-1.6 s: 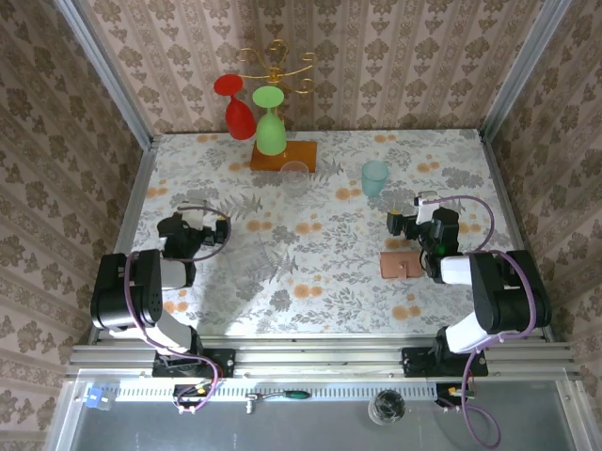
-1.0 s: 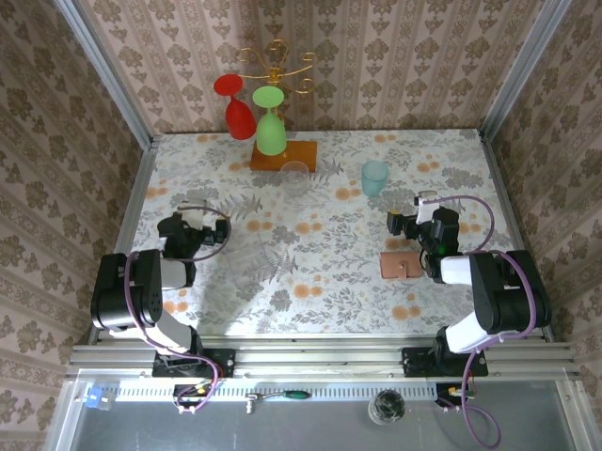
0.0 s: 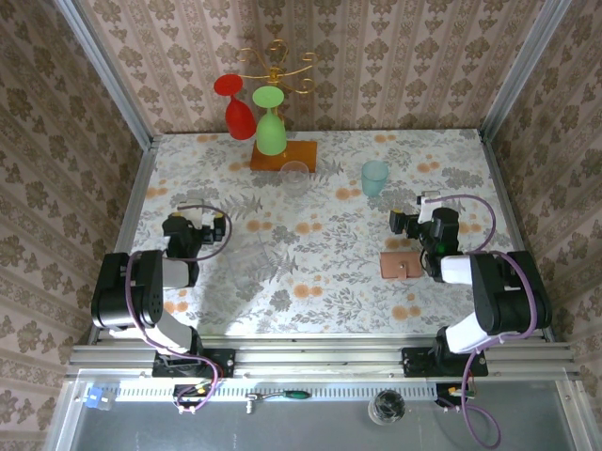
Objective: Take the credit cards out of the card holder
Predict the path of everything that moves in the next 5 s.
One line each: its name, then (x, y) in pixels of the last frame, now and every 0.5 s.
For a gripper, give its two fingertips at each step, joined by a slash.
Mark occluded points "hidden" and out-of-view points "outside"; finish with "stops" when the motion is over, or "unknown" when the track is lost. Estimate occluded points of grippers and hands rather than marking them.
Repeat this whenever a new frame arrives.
clear plastic tray: (248, 261) (248, 261) (248, 261) (248, 261) (248, 261) (248, 261) (248, 260) (256, 255) (277, 239) (311, 216) (320, 213)
robot's left gripper: (186, 213)/(218, 214) (179, 207)/(213, 207) (175, 212)/(208, 204) (205, 246)/(230, 237) (218, 256)/(232, 250) (222, 247)/(227, 245) (222, 250)/(226, 248) (227, 248)/(227, 248) (253, 218)/(253, 218) (297, 198)/(297, 198) (303, 197)/(304, 197)

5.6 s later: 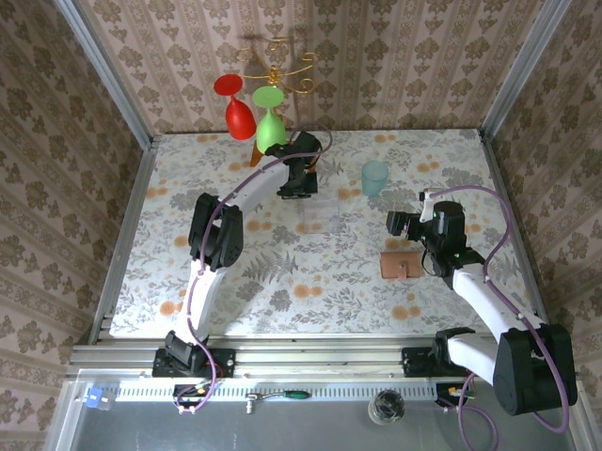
pink leather card holder: (401, 265) (401, 265) (401, 265) (401, 265) (401, 265) (401, 265) (401, 265) (401, 265) (401, 265) (401, 265) (382, 266)
robot's left gripper: (303, 195)/(303, 195) (302, 195)/(305, 195) (301, 195)/(304, 194) (280, 202)/(284, 201) (239, 216)/(245, 215) (215, 217)/(223, 215) (213, 223)/(222, 221) stops
robot's right gripper: (393, 212)/(425, 213) (393, 212)/(425, 213) (393, 212)/(425, 212) (396, 215)/(428, 216) (400, 225)/(433, 230) (409, 229)/(433, 254) (409, 241)/(419, 274) (404, 242)/(413, 274) (402, 248)/(409, 277) (402, 252)/(408, 276) (393, 254)/(400, 275)

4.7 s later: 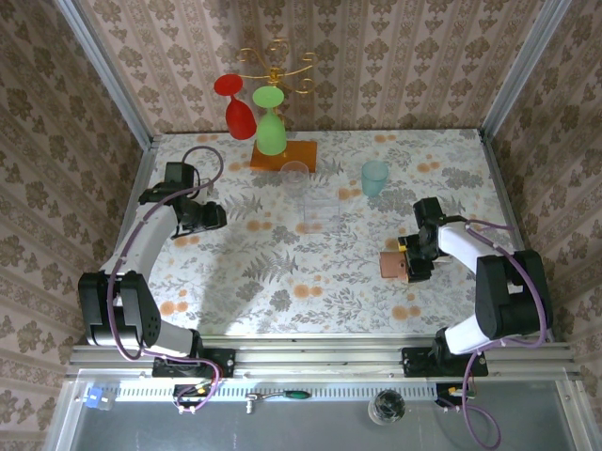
pink leather card holder: (401, 265) (370, 267) (332, 272) (324, 273) (324, 273) (324, 273) (323, 272) (324, 274) stops
robot's right gripper: (402, 252)/(408, 275) (369, 254)/(381, 274) (317, 263)/(338, 272) (316, 268)/(350, 272) (310, 265)/(342, 277) (311, 267)/(341, 281) (310, 265)/(337, 281) (312, 267)/(336, 279) (313, 274)/(340, 277) (312, 282)/(338, 278) (308, 283)/(335, 279)

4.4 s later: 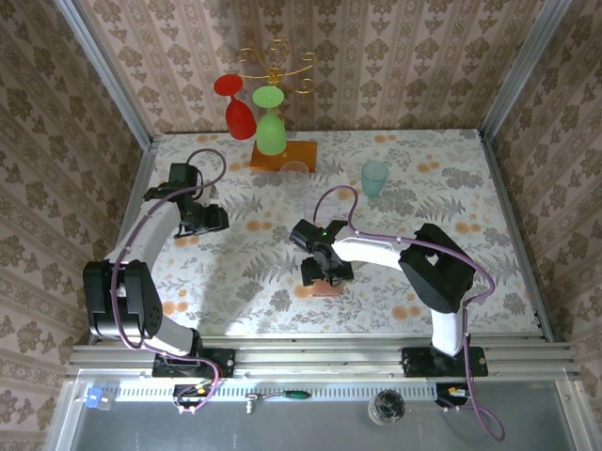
robot's left gripper: (214, 227)/(225, 225) (216, 228)/(226, 226) (220, 228)/(230, 226) (223, 229)/(233, 226) (226, 227)/(235, 224) (266, 243)/(273, 240) (301, 261)/(304, 259) (292, 268)/(294, 266) (292, 265)/(294, 263) (294, 269)/(297, 267) (297, 268)/(299, 267)
robot's right gripper: (313, 281)/(340, 277) (309, 283)/(335, 279) (306, 284)/(336, 279) (306, 276)/(339, 272) (313, 276)/(338, 272) (317, 273)/(333, 271) (318, 276)/(330, 274) (317, 279)/(328, 277) (318, 279)/(327, 278) (323, 278)/(325, 278) (325, 276)/(329, 275)

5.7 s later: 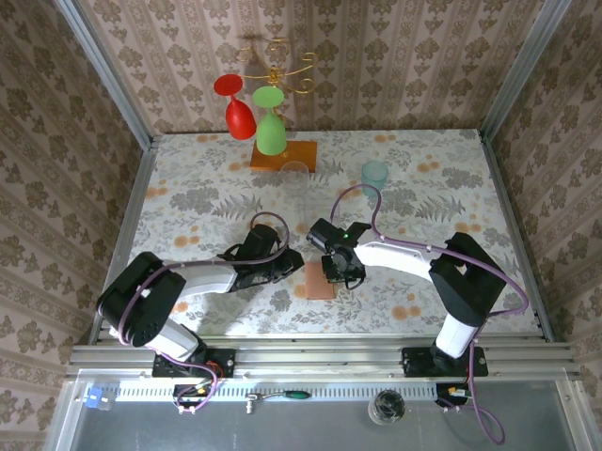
pink leather card holder: (320, 280) (320, 280) (320, 280) (320, 280) (322, 279) (322, 271) (319, 261) (310, 261) (311, 266) (320, 268) (322, 267)
robot's left gripper: (300, 264)/(303, 262) (301, 265)/(304, 263) (301, 265)/(304, 263) (302, 265)/(305, 263) (302, 265)/(305, 263) (293, 260)/(296, 258) (281, 260)/(284, 257) (276, 262)/(279, 260) (284, 264)/(287, 262) (293, 267)/(295, 265) (294, 269)/(296, 268)
robot's right gripper: (338, 276)/(343, 276) (335, 276)/(340, 275) (335, 277)/(339, 277) (337, 279)/(340, 279) (340, 275)/(342, 275) (338, 263)/(339, 263) (330, 252)/(332, 252) (317, 251)/(318, 251) (331, 255)/(332, 255) (351, 259)/(352, 258) (350, 260)/(363, 258)

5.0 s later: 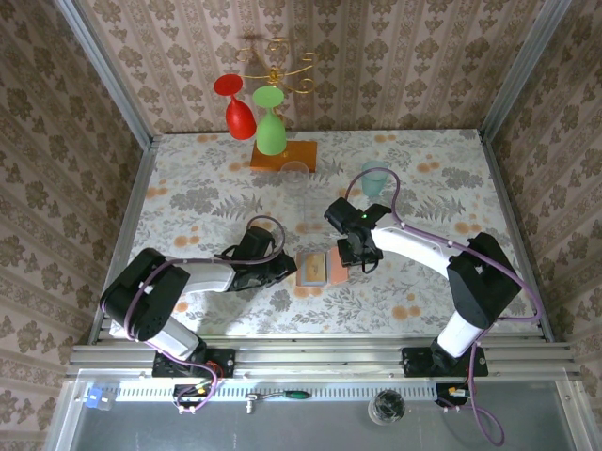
robot's left gripper: (294, 269)/(296, 268) (295, 268)/(297, 267) (296, 269)/(297, 268) (295, 269)/(296, 269) (295, 262)/(296, 261) (300, 260)/(302, 259) (307, 263)/(308, 262) stops
robot's right gripper: (350, 260)/(364, 258) (354, 263)/(376, 259) (354, 267)/(377, 262) (352, 269)/(378, 264) (351, 269)/(373, 265) (343, 269)/(355, 268) (345, 269)/(350, 268) (346, 265)/(350, 265) (353, 265)/(362, 264) stops

